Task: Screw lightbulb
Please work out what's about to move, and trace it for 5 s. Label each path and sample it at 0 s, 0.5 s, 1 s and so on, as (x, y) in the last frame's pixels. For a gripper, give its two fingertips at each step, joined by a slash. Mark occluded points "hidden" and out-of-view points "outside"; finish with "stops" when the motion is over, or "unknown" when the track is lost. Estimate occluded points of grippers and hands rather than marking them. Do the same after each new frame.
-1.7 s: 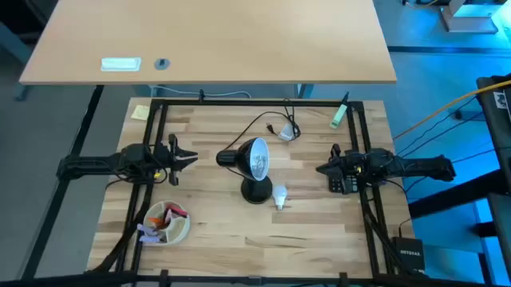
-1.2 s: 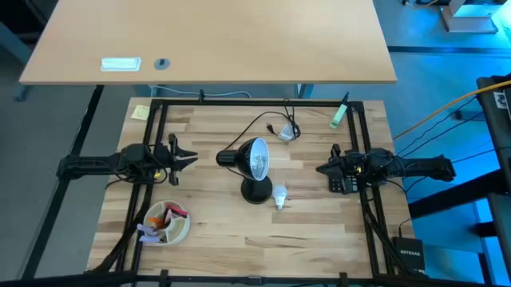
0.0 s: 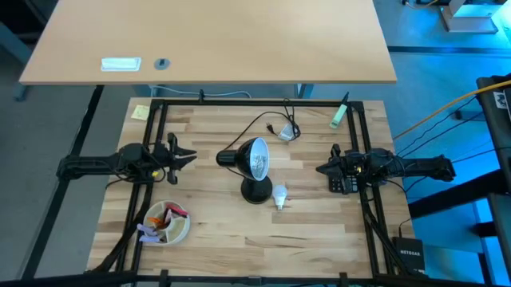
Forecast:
black desk lamp: (249, 167) (249, 167) (249, 167) (249, 167) (249, 167) (249, 167) (249, 161) (248, 152) stops
robot's left gripper: (197, 153)/(197, 156) (191, 150)/(190, 152) (200, 173)/(200, 173) (220, 218)/(220, 218) (252, 217)/(252, 217) (259, 195)/(259, 195) (256, 179)/(256, 179) (255, 169)/(255, 169) (261, 179)/(262, 182) (273, 183)/(276, 191) (277, 189)/(280, 196)
robot's right gripper: (316, 171)/(316, 171) (319, 162)/(319, 162) (320, 164)/(319, 164) (318, 179)/(317, 178) (313, 179)/(313, 178) (310, 175)/(310, 175) (307, 177)/(307, 177) (304, 178)/(304, 178) (301, 188)/(301, 182) (298, 196)/(297, 189) (289, 204)/(288, 196)

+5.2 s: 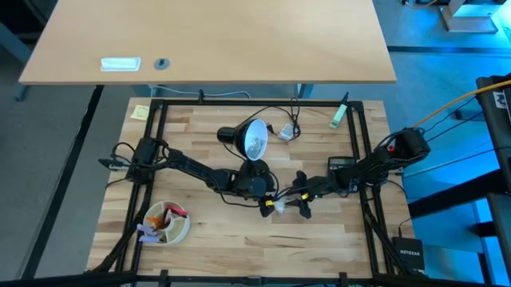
white light bulb: (279, 203) (278, 207) (278, 210) (279, 210) (278, 210) (276, 214) (278, 214) (277, 217) (279, 215) (284, 209) (287, 202)
robot's left gripper: (275, 194)/(278, 201) (273, 199)/(275, 207) (272, 198)/(275, 210) (271, 196)/(270, 211) (271, 196)/(270, 212) (272, 201)/(270, 217) (276, 200)/(275, 217) (279, 205)/(275, 222) (278, 206)/(276, 220) (281, 201)/(280, 214) (287, 193)/(288, 207)
robot's right gripper: (285, 204)/(284, 195) (283, 206)/(282, 198) (284, 207)/(282, 198) (288, 211)/(287, 203) (281, 201)/(282, 193) (278, 206)/(278, 198) (280, 206)/(280, 198) (281, 206)/(281, 198) (287, 207)/(286, 198) (303, 205)/(301, 196) (296, 207)/(295, 196)

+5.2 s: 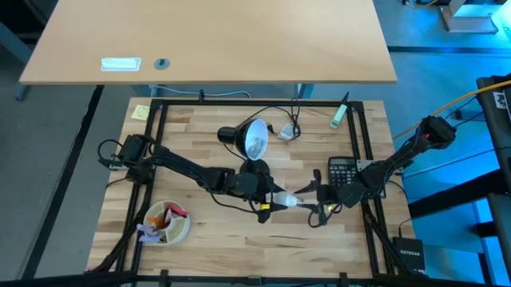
robot's left gripper: (285, 193)/(287, 207) (284, 194)/(286, 207) (279, 194)/(281, 206) (281, 198)/(284, 211) (287, 198)/(288, 211) (286, 194)/(289, 208) (287, 191)/(290, 207) (278, 193)/(281, 208) (271, 195)/(275, 210) stops
robot's right gripper: (294, 203)/(294, 193) (290, 200)/(290, 189) (290, 202)/(289, 191) (300, 201)/(300, 192) (295, 204)/(295, 194) (291, 199)/(291, 189) (288, 199)/(288, 190) (282, 202)/(283, 193) (284, 204)/(284, 195) (284, 211)/(284, 194) (277, 213)/(276, 197)

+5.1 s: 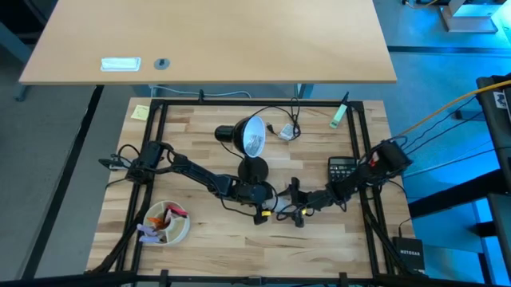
white light bulb: (278, 204) (278, 203) (279, 202) (287, 191) (291, 175) (291, 150) (292, 143) (293, 137) (284, 133) (273, 135) (261, 140)
robot's left gripper: (271, 195)/(274, 210) (271, 194)/(274, 210) (264, 192)/(268, 208) (245, 189)/(248, 208) (222, 139)/(227, 159) (219, 116)/(223, 135) (229, 121)/(229, 140) (233, 128)/(232, 143) stops
robot's right gripper: (276, 212)/(275, 196) (277, 211)/(276, 197) (279, 209)/(278, 195) (289, 197)/(289, 183) (291, 181)/(292, 166) (291, 158)/(293, 143) (290, 154)/(292, 139) (293, 147)/(297, 132) (284, 141)/(285, 124) (272, 143)/(271, 126) (261, 148)/(260, 132)

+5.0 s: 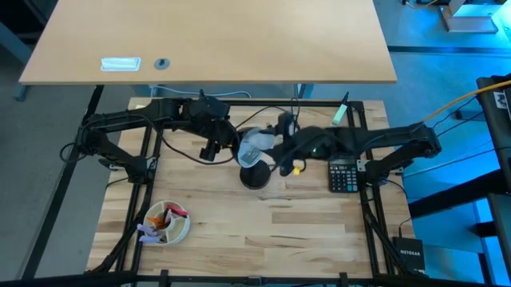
white light bulb: (261, 140) (255, 144) (252, 147) (252, 148) (251, 149) (250, 150) (250, 153) (249, 156) (248, 157) (250, 154) (252, 149)
robot's left gripper: (234, 131)/(230, 145) (234, 130)/(230, 144) (234, 130)/(230, 145) (234, 134)/(231, 149) (234, 140)/(232, 156) (231, 142)/(229, 158) (230, 143)/(229, 158) (229, 143)/(228, 159) (229, 146)/(227, 161) (231, 140)/(231, 155) (231, 139)/(231, 154)
robot's right gripper: (261, 148)/(260, 132) (252, 149)/(252, 134) (247, 149)/(247, 134) (245, 150)/(245, 134) (242, 156)/(241, 140) (237, 158)/(239, 142) (235, 157)/(241, 145) (233, 157)/(241, 152) (233, 155)/(242, 154) (236, 147)/(247, 140) (245, 144)/(255, 130)

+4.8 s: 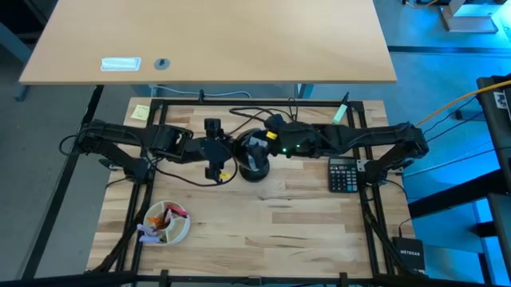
robot's right gripper: (241, 144)/(252, 133) (261, 141)/(268, 121) (259, 150)/(256, 127) (265, 159)/(257, 141) (266, 157)/(258, 139) (267, 156)/(260, 139) (253, 156)/(244, 143) (249, 157)/(242, 147) (246, 157)/(240, 149) (244, 158)/(242, 146) (242, 157)/(245, 147)

